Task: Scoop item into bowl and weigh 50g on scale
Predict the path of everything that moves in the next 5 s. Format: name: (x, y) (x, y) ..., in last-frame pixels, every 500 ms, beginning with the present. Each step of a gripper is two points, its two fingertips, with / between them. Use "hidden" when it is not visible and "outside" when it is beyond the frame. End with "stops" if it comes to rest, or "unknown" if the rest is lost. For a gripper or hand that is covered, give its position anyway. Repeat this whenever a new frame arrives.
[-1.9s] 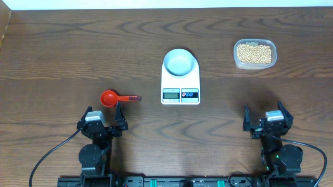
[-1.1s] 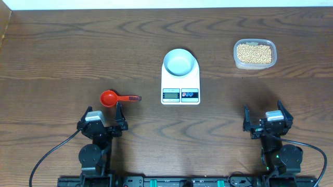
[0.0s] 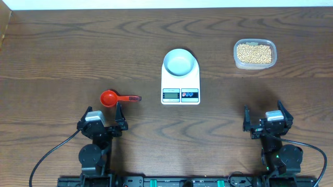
robot's left gripper: (92, 107)/(119, 104) (86, 108)/(113, 103) (85, 108)/(112, 103) (83, 103)/(111, 98) (80, 101)/(109, 97) (73, 99)/(102, 93) (79, 85)/(106, 78) (94, 90)/(120, 84) (92, 97)/(113, 86) (92, 115)/(105, 96) (98, 111)/(106, 95)

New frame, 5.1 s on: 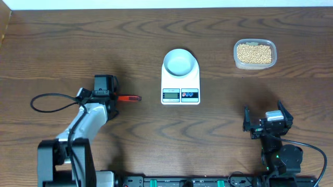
red measuring scoop: (117, 98) (118, 98) (111, 83) (119, 74) (128, 66) (128, 66) (128, 65) (135, 67) (144, 65) (145, 65) (147, 62)
robot's left gripper: (100, 113)/(107, 100) (105, 106)/(106, 105) (95, 89)/(96, 88) (119, 65)/(119, 64) (116, 64)/(116, 64) (115, 64)/(116, 64) (115, 65)/(116, 64) (124, 67)/(124, 66) (133, 68)/(133, 67) (135, 66)/(136, 65) (135, 65)/(135, 64)
robot's right gripper: (246, 106)/(276, 102) (246, 106)/(276, 102) (246, 106)/(276, 102) (246, 106)/(276, 102) (239, 107)/(269, 98) (231, 96)/(258, 83) (210, 89)/(217, 68) (193, 72)/(204, 61) (177, 64)/(187, 58) (172, 69)/(181, 62) (169, 76)/(176, 67)

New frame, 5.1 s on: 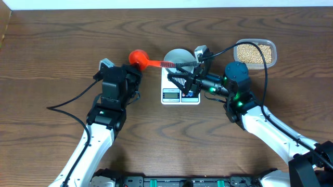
red measuring scoop: (147, 62) (156, 64) (160, 65) (161, 64) (162, 65) (163, 65) (179, 54) (206, 43) (217, 44) (226, 46) (239, 42)
robot's left gripper: (137, 65)/(137, 64) (145, 67)/(145, 66) (150, 68)/(151, 68) (151, 65)/(151, 64) (151, 65)/(151, 65) (151, 66)/(152, 65) (146, 69)/(157, 61) (144, 73)/(158, 67) (147, 83)/(161, 81) (150, 84)/(164, 84) (169, 92)/(172, 92)
robot's right gripper: (169, 75)/(176, 67) (171, 73)/(175, 68) (172, 72)/(174, 69) (172, 72)/(174, 70) (172, 72)/(174, 70) (173, 71)/(173, 71) (187, 60)/(187, 60) (217, 47)/(217, 47) (223, 49)/(223, 49) (243, 61)/(243, 61) (255, 51)/(255, 51)

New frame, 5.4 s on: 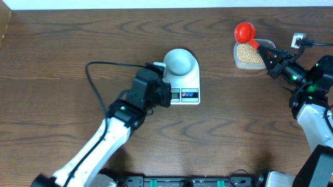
red measuring scoop: (250, 39) (255, 36) (255, 36) (255, 36) (255, 36) (255, 36) (255, 36) (255, 36) (256, 36) (259, 35) (263, 33)
robot's left gripper: (170, 85)/(170, 86) (182, 94)/(182, 95) (183, 92)/(184, 92) (184, 92)/(185, 93) (185, 93)/(185, 93) (185, 93)/(186, 93) (185, 93)/(186, 93) (185, 91)/(185, 91) (184, 90)/(185, 90) (184, 91)/(184, 91) (183, 95)/(184, 95)
robot's right gripper: (259, 48)/(259, 48) (263, 45)/(263, 45) (263, 45)/(263, 45) (263, 45)/(263, 45) (263, 45)/(263, 45) (263, 45)/(263, 45) (263, 45)/(263, 45) (263, 45)/(263, 45) (263, 45)/(263, 45) (266, 43)/(266, 43) (270, 41)/(270, 41)

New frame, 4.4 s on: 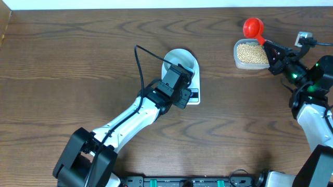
red measuring scoop: (258, 35) (263, 33) (264, 33) (265, 33) (265, 33) (265, 33) (265, 33) (266, 32) (273, 31) (282, 31) (285, 33)
robot's left gripper: (184, 91)/(184, 91) (183, 95)/(184, 95) (185, 93)/(185, 93) (185, 93)/(186, 94) (185, 93)/(186, 94) (185, 93)/(186, 93) (183, 94)/(184, 95) (179, 78)/(179, 79) (124, 60)/(125, 60) (102, 65)/(103, 65) (129, 66)/(130, 66)
robot's right gripper: (265, 44)/(265, 44) (270, 42)/(270, 42) (271, 41)/(271, 41) (271, 41)/(271, 41) (271, 41)/(271, 41) (271, 41)/(271, 41) (271, 41)/(271, 41) (271, 41)/(271, 41) (277, 39)/(277, 39) (287, 38)/(287, 38) (287, 40)/(287, 40)

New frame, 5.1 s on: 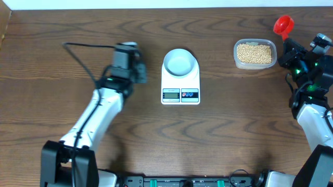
robot's left gripper: (136, 67)/(137, 67) (168, 84)/(169, 84) (181, 91)/(182, 92) (185, 94)/(186, 94) (186, 94)/(186, 94) (184, 93)/(185, 93) (185, 94)/(186, 94) (185, 93)/(185, 94) (185, 88)/(186, 88) (185, 89)/(185, 89) (154, 54)/(154, 54)

